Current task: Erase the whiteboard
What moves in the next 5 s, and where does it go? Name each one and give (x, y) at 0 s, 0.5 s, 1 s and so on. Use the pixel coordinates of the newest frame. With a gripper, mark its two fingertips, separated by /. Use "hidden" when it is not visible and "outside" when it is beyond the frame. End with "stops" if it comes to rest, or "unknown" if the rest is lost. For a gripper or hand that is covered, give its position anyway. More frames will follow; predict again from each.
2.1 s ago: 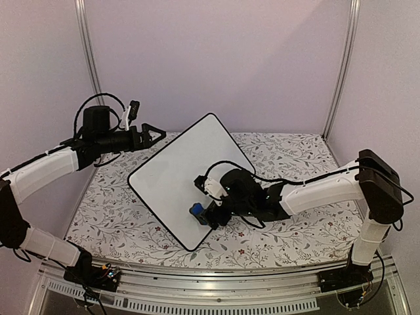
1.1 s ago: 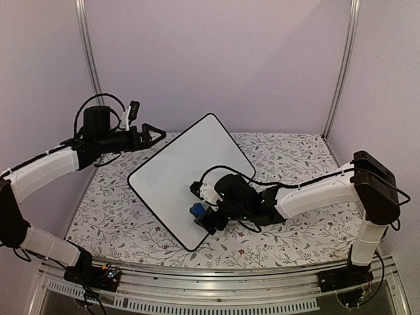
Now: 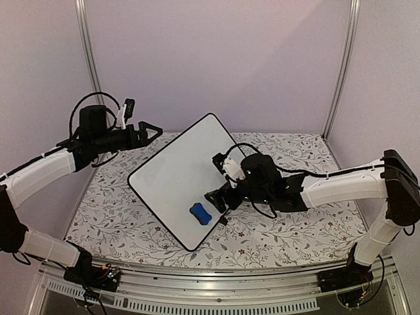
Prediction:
robot's right gripper: (206, 196)/(226, 179) (218, 189)/(239, 175) (213, 177)/(235, 164) (208, 180)/(227, 164) (195, 207)/(212, 186) (197, 215)/(211, 198) (200, 217)/(208, 207) (202, 213)/(208, 205) (214, 191)/(228, 178) (198, 216)/(211, 199) (200, 209)/(205, 203)

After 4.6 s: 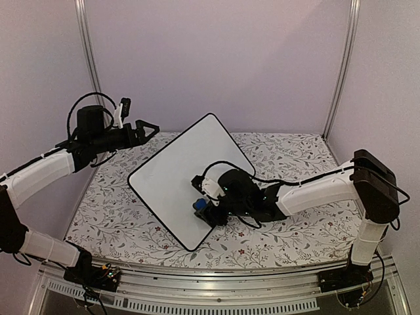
blue whiteboard eraser: (203, 209) (204, 209) (242, 192) (280, 176) (287, 174) (285, 176) stops
robot's left gripper: (142, 134)/(158, 129) (142, 134)/(158, 129) (142, 133)/(158, 129) (139, 132)/(155, 126) (139, 132)/(155, 126) (139, 132)/(155, 126) (137, 131)/(153, 125) (132, 129)/(150, 124) stops
robot's right gripper: (196, 214)/(209, 198) (200, 209)/(204, 203) (227, 178)/(232, 174) (283, 163)/(289, 163) (279, 172)/(299, 174) (281, 170)/(302, 172) (277, 166)/(298, 169) (276, 166)/(296, 168) stops

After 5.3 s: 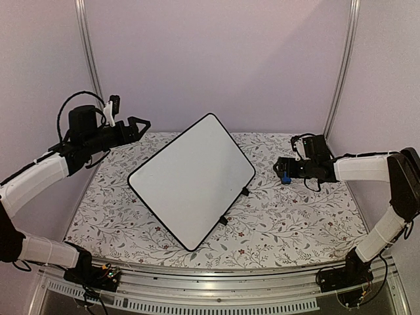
robot's right gripper: (274, 167)/(294, 168) (274, 167)/(294, 168) (274, 166)/(294, 168) (274, 166)/(295, 168) (274, 166)/(295, 168) (276, 164)/(296, 166) (279, 161)/(299, 165) (280, 159)/(300, 163) stops

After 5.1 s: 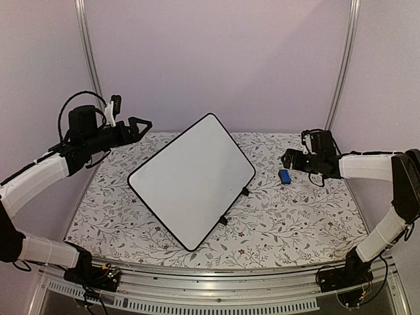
robot's left gripper: (134, 129)/(150, 124) (134, 129)/(150, 124) (134, 129)/(150, 124) (130, 135)/(148, 129) stops

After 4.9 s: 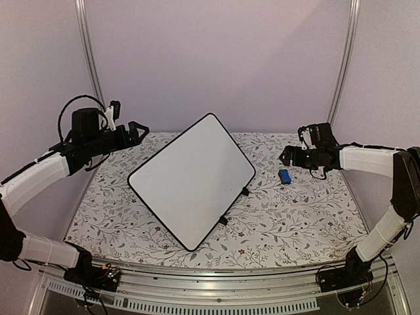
robot's right gripper: (280, 157)/(301, 161) (282, 157)/(302, 160) (282, 157)/(302, 160) (282, 157)/(302, 160) (282, 159)/(302, 163) (281, 161)/(302, 165) (281, 161)/(302, 165) (282, 160)/(302, 165) (285, 152)/(306, 156) (288, 141)/(309, 145) (294, 130)/(315, 134)

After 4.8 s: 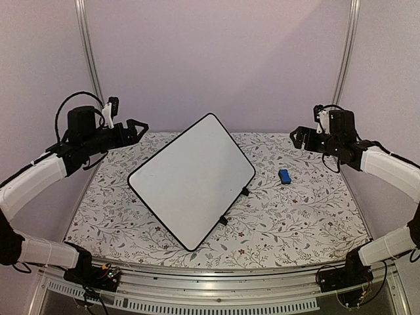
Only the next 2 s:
robot's left gripper: (129, 132)/(147, 127) (127, 129)/(148, 126) (120, 120)/(142, 118) (107, 117)/(130, 116) (111, 128)/(133, 127)
robot's right gripper: (291, 135)/(312, 139) (293, 132)/(313, 137) (308, 107)/(329, 110) (317, 104)/(338, 109) (318, 110)/(341, 115)

